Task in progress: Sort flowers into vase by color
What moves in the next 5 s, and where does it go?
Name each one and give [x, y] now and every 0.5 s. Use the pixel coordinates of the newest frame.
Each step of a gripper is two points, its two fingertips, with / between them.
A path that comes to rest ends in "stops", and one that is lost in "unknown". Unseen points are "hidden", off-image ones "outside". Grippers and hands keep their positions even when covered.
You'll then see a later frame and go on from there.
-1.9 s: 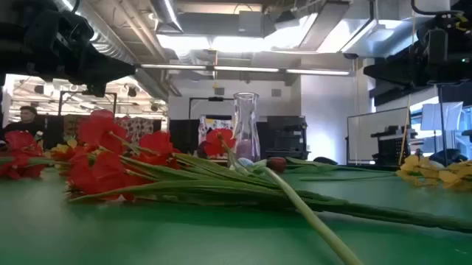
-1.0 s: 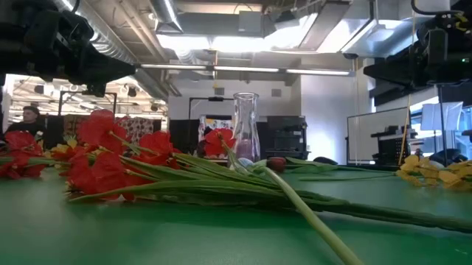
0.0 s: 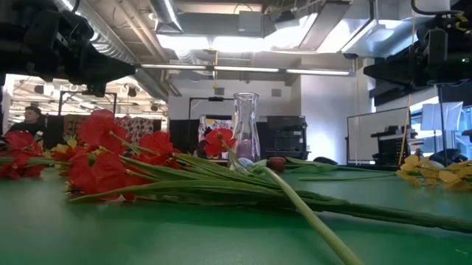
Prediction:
robot's left gripper: [134, 71]/[134, 71] [134, 71]/[134, 71] [134, 71]/[134, 71] [134, 71]/[134, 71] [135, 66]/[135, 66] [137, 70]/[137, 70] [137, 101]/[137, 101] [142, 116]/[142, 116] [134, 139]/[136, 137] [106, 114]/[111, 112] [38, 70]/[44, 67]

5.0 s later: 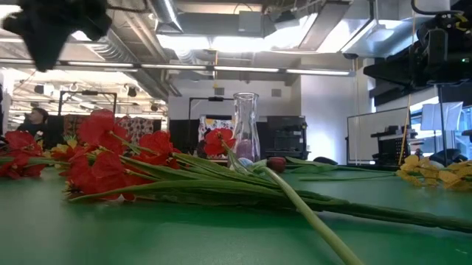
red flower bunch: [22, 157] [22, 157] [20, 157] [19, 157] [54, 103] [108, 55] [174, 36] [240, 16] [247, 30] [251, 39] [250, 46]
robot's left gripper: [38, 70]/[44, 67] outside outside outside outside [146, 3]/[146, 3] outside [246, 5]/[246, 5] [254, 23]/[254, 23] [254, 34]/[257, 31] [240, 35]/[248, 27]

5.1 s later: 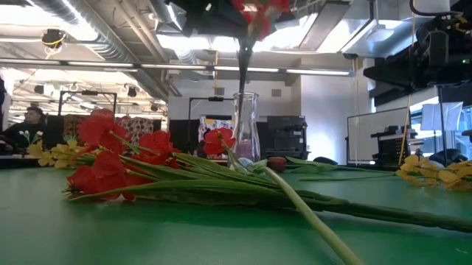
red flower bunch: [250, 49] [255, 66] [258, 72] [255, 77] stops
robot's left gripper: [236, 33]/[245, 25] [189, 47]/[199, 40] [133, 112]/[150, 109] [106, 141]/[126, 138] [150, 123]/[166, 116] [192, 83]/[202, 73] stops
robot's right gripper: [364, 74]/[364, 74] [364, 74]/[364, 75] [364, 74]/[364, 75] [364, 74]/[364, 75] [364, 74]/[364, 75] [365, 60]/[365, 61] outside [358, 47]/[357, 50] [322, 86]/[321, 99] [264, 140]/[278, 156] [255, 178]/[266, 186]

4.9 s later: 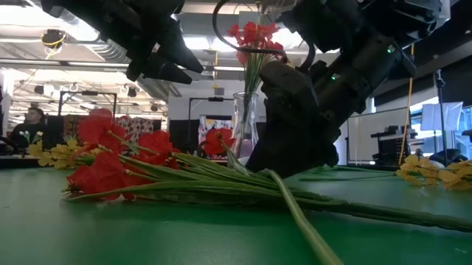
white tulip: [283, 189] [289, 145] [321, 9] [308, 16] [295, 24] [282, 31] [274, 41] [265, 52] [256, 63] [253, 75] [252, 76]
red flower bunch: [218, 180] [239, 175] stops
robot's right gripper: [252, 178]/[266, 188] [256, 137]/[257, 139] [275, 5]/[275, 5] outside outside [280, 28]/[280, 28] [262, 39]/[262, 39] [252, 45]/[252, 45] [254, 41]/[254, 41] [248, 55]/[248, 55] [247, 57]/[248, 58]

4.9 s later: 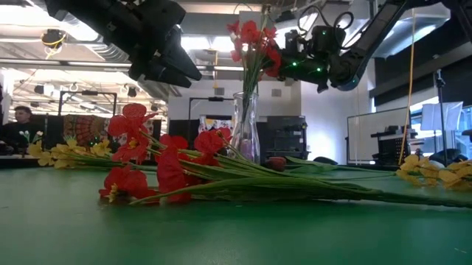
white tulip: [253, 77] [249, 74] [249, 74] [249, 71] [242, 79] [239, 85] [239, 84] [238, 86] [237, 89] stops
small purple vase: [246, 152] [246, 152] [246, 152] [246, 152] [246, 152] [251, 152] [253, 152] [253, 152] [253, 152] [254, 152] [261, 152]
robot's right gripper: [247, 58]/[248, 59] [243, 52]/[245, 53] [243, 52]/[244, 54] [246, 43]/[246, 43] [232, 55]/[232, 55] [233, 65]/[233, 65] [234, 57]/[234, 57] [232, 64]/[232, 64] [230, 71]/[230, 71] [228, 80]/[228, 80] [234, 82]/[234, 82]

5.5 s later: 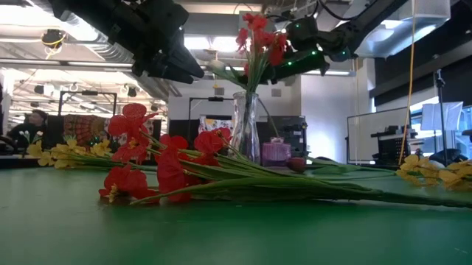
white tulip: [244, 91] [247, 92] [245, 92] [243, 92] [243, 92] [243, 92] [243, 92] [239, 92] [232, 96] [226, 99] [220, 101]
small purple vase: [277, 152] [279, 152] [279, 152] [279, 152] [279, 152] [279, 152] [279, 152] [275, 152] [265, 152] [256, 152] [247, 152]
robot's right gripper: [240, 80]/[240, 80] [242, 87]/[243, 88] [257, 76]/[260, 77] [282, 75]/[286, 73] [307, 102]/[310, 103] [304, 125]/[304, 125] [301, 144]/[301, 144] [289, 160]/[289, 160] [277, 149]/[277, 149] [267, 148]/[267, 148] [260, 153]/[260, 153]

